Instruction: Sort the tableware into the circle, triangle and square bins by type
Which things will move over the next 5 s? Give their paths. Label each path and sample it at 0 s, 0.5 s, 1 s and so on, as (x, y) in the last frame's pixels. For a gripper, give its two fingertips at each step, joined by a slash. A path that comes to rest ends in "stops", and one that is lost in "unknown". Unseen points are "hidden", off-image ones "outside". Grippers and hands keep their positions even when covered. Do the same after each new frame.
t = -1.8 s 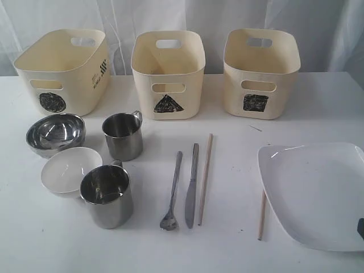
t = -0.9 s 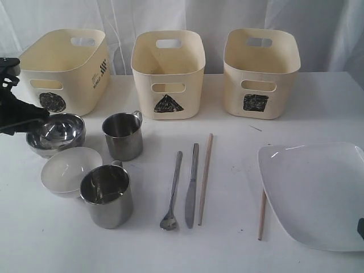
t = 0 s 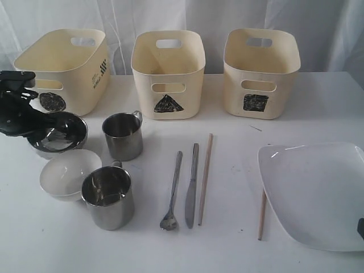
steel bowl: (57, 135) (25, 42) (44, 37) (52, 73) (53, 85) stops
white bowl: (71, 175) (68, 178) (68, 178) (68, 178) (68, 178) (68, 178) (68, 178) (68, 178) (49, 98) (50, 63) (51, 50)
robot's left gripper: (47, 98)/(57, 98) outside outside outside (27, 5)/(43, 6) (17, 88)/(37, 88) (35, 124)/(59, 128) (41, 137)/(69, 142) (29, 54)/(35, 55) outside (35, 3)/(40, 4)

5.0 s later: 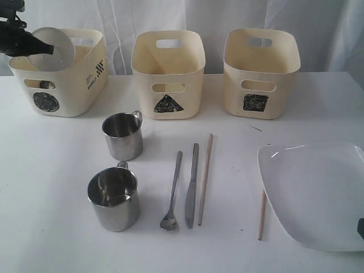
white bowl: (51, 50) (53, 69) (55, 84) hidden hidden hidden (55, 84) (55, 84) (55, 84) hidden hidden
steel mug: (123, 136) (123, 136) (123, 136) (123, 136) (123, 136) (113, 123) (73, 71) (47, 41) (61, 73) (58, 73) (58, 73)
robot's left gripper: (35, 3)/(40, 4) (32, 4)/(48, 5) (77, 46)/(101, 52) (91, 76)/(112, 80) (109, 78)/(130, 84) (115, 91)/(127, 95) outside outside outside (73, 86)/(89, 91) (83, 113)/(110, 119)

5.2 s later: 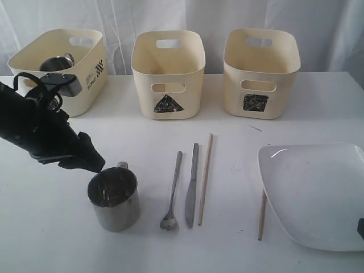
steel mug: (114, 197) (114, 197) (109, 176) (85, 83) (51, 35) (54, 55) stops
robot's left gripper: (87, 124)/(113, 130) (93, 139)/(118, 145) (104, 152)/(114, 155) outside outside (41, 10)/(53, 11) outside outside outside outside outside

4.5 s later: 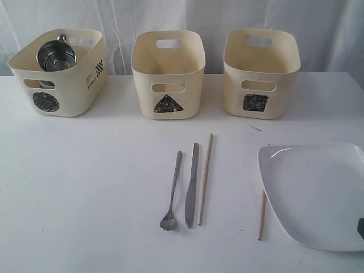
robot's right gripper: (359, 226)/(359, 226) (359, 226)/(359, 226) (359, 226)/(359, 226) (359, 226)/(359, 226) outside outside (328, 156)/(360, 132) (235, 171)/(257, 145) (173, 158)/(202, 142) (160, 180)/(190, 174) (158, 195)/(186, 189)

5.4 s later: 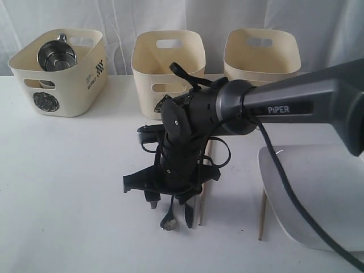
steel spoon: (172, 195) (168, 192) (157, 145) (161, 107) (169, 71) (175, 48) (173, 75) (172, 85) stops
wooden chopstick: (205, 179) (205, 179) (205, 179) (205, 179) (205, 179) (205, 179) (205, 179) (205, 179) (205, 179) (205, 179) (213, 178)
robot's right gripper: (152, 205)/(179, 201) (162, 203)/(165, 203) (153, 163)/(156, 163) (172, 71)/(174, 71) (175, 42)/(176, 42) (171, 50)/(178, 50) (190, 94)/(207, 91) (187, 153)/(208, 150) (175, 152)/(196, 150) (182, 160)/(202, 161) (192, 164)/(198, 164)

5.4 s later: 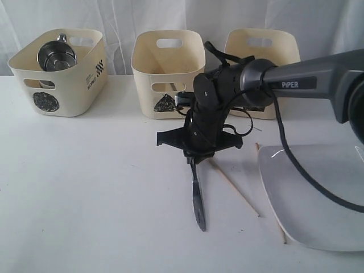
steel table knife: (196, 189) (184, 183) (184, 183) (184, 183) (183, 155) (182, 128) (187, 52) (102, 237) stops
robot's right gripper: (189, 159)/(195, 159) (191, 149)/(191, 149) (168, 152)/(185, 150) (168, 165)/(185, 162) (175, 165)/(180, 164) (175, 119)/(181, 120) (193, 20)/(197, 22) (184, 63)/(184, 63) (186, 115)/(186, 115) (162, 172)/(162, 172) (147, 216)/(147, 216)

